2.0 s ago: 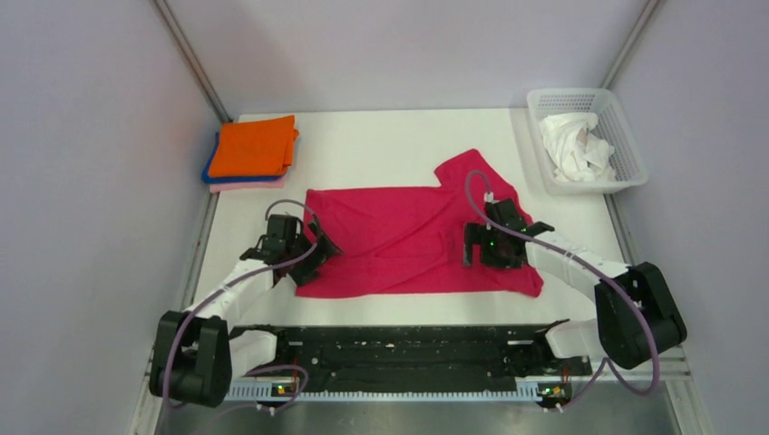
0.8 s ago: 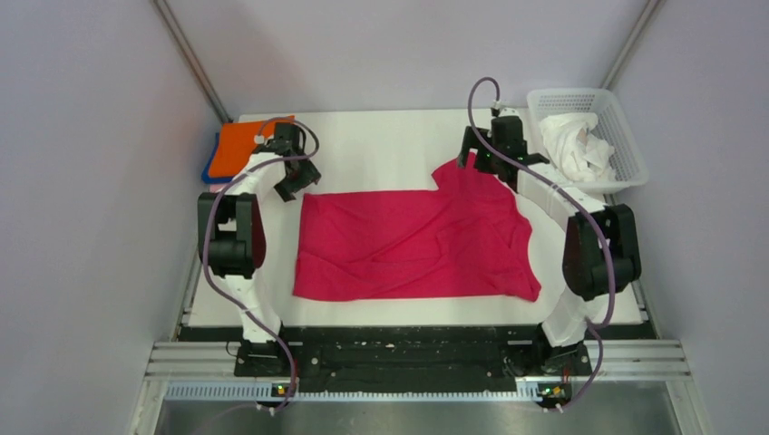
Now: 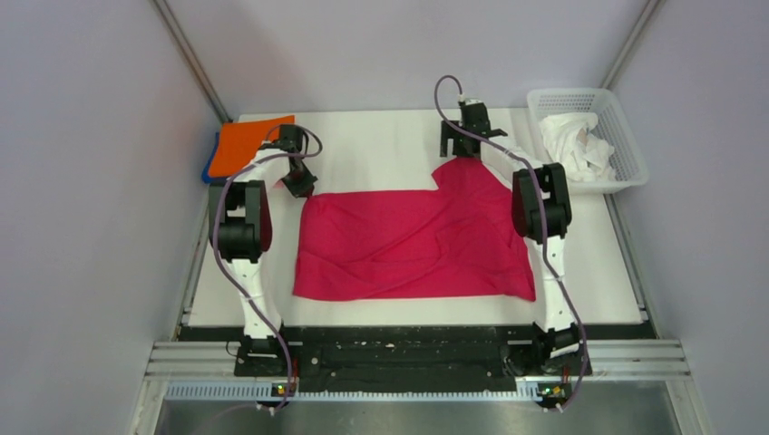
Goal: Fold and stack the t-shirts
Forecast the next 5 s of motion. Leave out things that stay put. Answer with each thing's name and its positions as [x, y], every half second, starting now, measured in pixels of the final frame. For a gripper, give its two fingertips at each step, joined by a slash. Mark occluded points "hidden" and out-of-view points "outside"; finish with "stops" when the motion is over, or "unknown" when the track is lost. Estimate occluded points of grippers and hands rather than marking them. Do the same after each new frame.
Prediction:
crimson t-shirt: [419, 238] [419, 239] [419, 240] [418, 245] [416, 254] stops
robot's left gripper: [309, 196]/[309, 196] [312, 199]/[312, 199] [312, 198]/[312, 198] [310, 210]/[310, 210] [308, 223]/[308, 223] [303, 243]/[304, 242] [278, 241]/[304, 219] [317, 242]/[340, 223] [315, 244]/[339, 225] [322, 239]/[345, 220] [321, 245]/[344, 226]
robot's right gripper: [443, 153]/[469, 153] [448, 162]/[469, 161] [462, 163]/[462, 163] [472, 175]/[472, 175] [488, 201]/[488, 201] [482, 250]/[491, 250] [464, 254]/[498, 257] [440, 251]/[472, 251] [425, 286]/[456, 281] [443, 267]/[476, 268] [454, 284]/[486, 290]

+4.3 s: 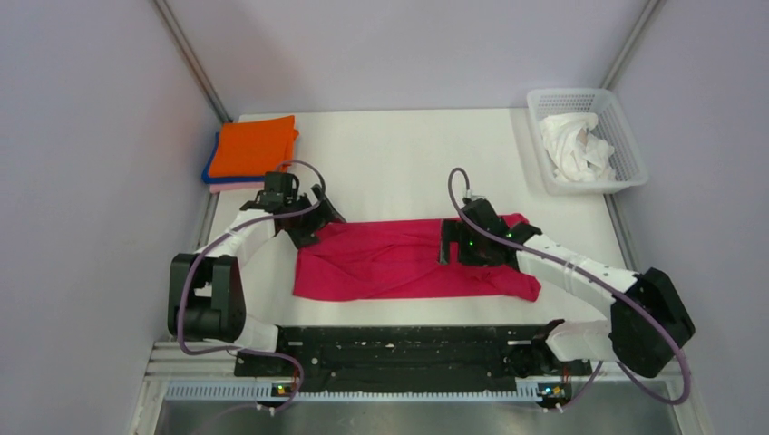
crimson t-shirt: [416, 258] [416, 259] [417, 260] [413, 248] [405, 227] [402, 213] [405, 210] [405, 209] [405, 210] [405, 217] [405, 221]
robot's left gripper: [321, 239]/[344, 221] [320, 244]/[344, 225] [320, 236]/[344, 218] [334, 232]/[359, 216] [345, 255]/[366, 235] [384, 270]/[407, 252] [383, 243]/[409, 231] [342, 280]/[367, 272] [354, 289]/[366, 285] [363, 288]/[363, 288] [356, 300]/[356, 300]
robot's right gripper: [439, 259]/[472, 260] [455, 288]/[487, 292] [447, 264]/[478, 271] [446, 255]/[475, 269] [432, 190]/[460, 200] [401, 156]/[426, 154] [410, 157]/[437, 155] [422, 264]/[451, 264] [419, 302]/[440, 302] [429, 303]/[429, 303] [435, 318]/[435, 318]

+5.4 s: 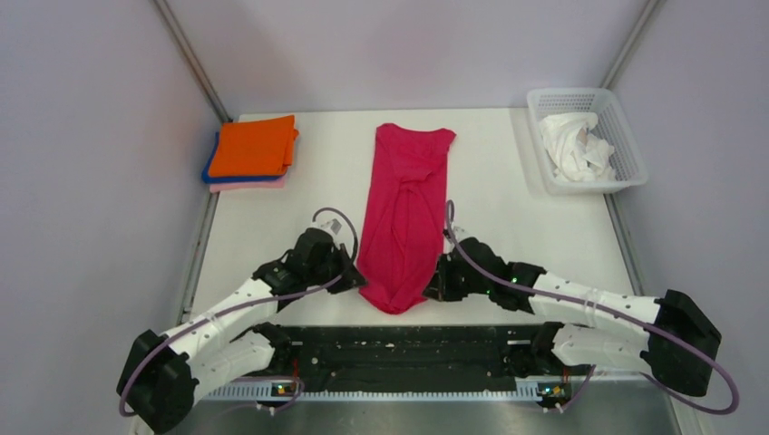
crimson t-shirt: [405, 217] [408, 194] [410, 186] [410, 184] [410, 184] [410, 184] [409, 183] [408, 183] [408, 183] [407, 187] [399, 205]
robot's left gripper: [367, 283]/[367, 283] [375, 216]/[375, 216] [375, 186]/[375, 186] [371, 177]/[385, 169] [354, 189]/[378, 174] [335, 237]/[361, 221] [338, 240]/[363, 224] [352, 232]/[368, 222] [366, 230]/[368, 229] [366, 231]/[366, 231] [351, 252]/[351, 252]
robot's right gripper: [424, 292]/[424, 292] [435, 234]/[435, 234] [440, 202]/[440, 202] [438, 186]/[446, 189] [427, 185]/[452, 190] [371, 207]/[394, 203] [380, 156]/[404, 156] [423, 202]/[452, 204] [431, 233]/[451, 238] [433, 242]/[436, 243] [430, 255]/[430, 255]

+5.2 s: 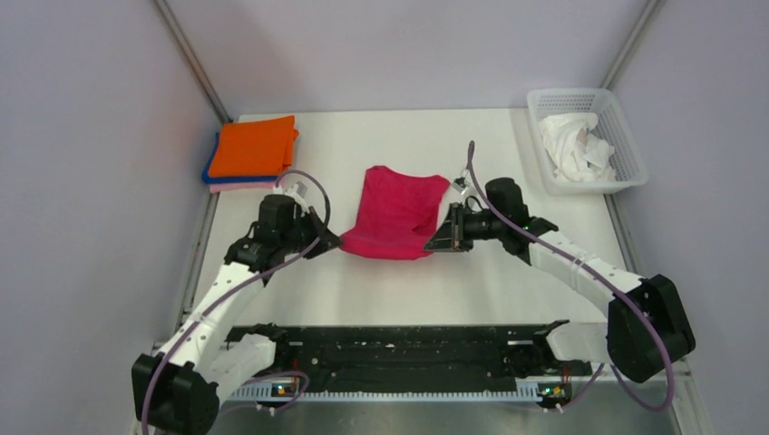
robot's left gripper: [342, 242]/[342, 242] [336, 215]/[336, 215] [350, 185]/[350, 185] [361, 168]/[361, 168] [348, 159]/[372, 146] [360, 182]/[385, 171] [359, 205]/[383, 193] [367, 241]/[390, 227] [361, 204]/[385, 191] [357, 208]/[379, 193] [348, 196]/[372, 182]
robot's right gripper: [424, 247]/[424, 247] [421, 219]/[421, 219] [437, 211]/[437, 211] [440, 197]/[440, 197] [447, 174]/[450, 189] [412, 186]/[427, 197] [388, 220]/[405, 229] [403, 231]/[424, 236] [393, 191]/[412, 194] [393, 184]/[411, 193] [404, 171]/[427, 173]

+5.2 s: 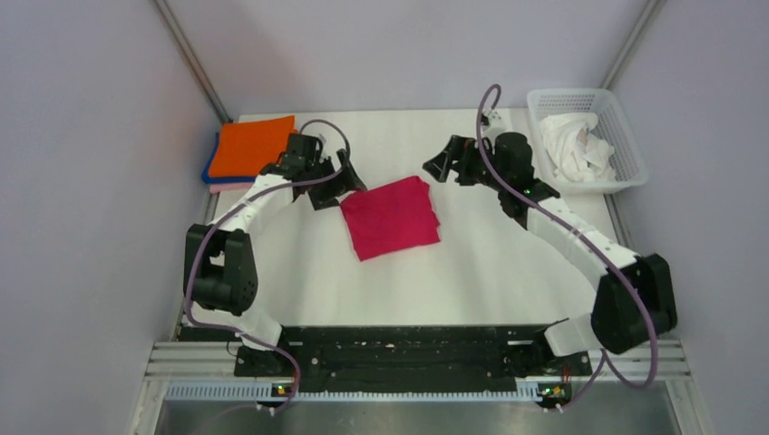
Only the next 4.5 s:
crimson t-shirt: [392, 217] [393, 217] [387, 209] [349, 183] [312, 156] [282, 130] [271, 121] [259, 127] [254, 135] [248, 144]
robot's left gripper: [340, 203]/[365, 189] [349, 234]/[372, 221] [361, 216]/[363, 215] [329, 175]/[329, 175] [294, 140]/[294, 140] [276, 112]/[276, 112] [264, 98]/[264, 98] [243, 115]/[243, 115] [209, 120]/[240, 119] [259, 150]/[287, 134]
robot's right gripper: [425, 164]/[451, 165] [456, 169]/[487, 175] [469, 175]/[501, 182] [477, 178]/[512, 185] [489, 178]/[524, 186] [495, 179]/[531, 187] [502, 179]/[539, 189] [507, 184]/[544, 194] [503, 188]/[540, 197] [494, 194]/[528, 204]

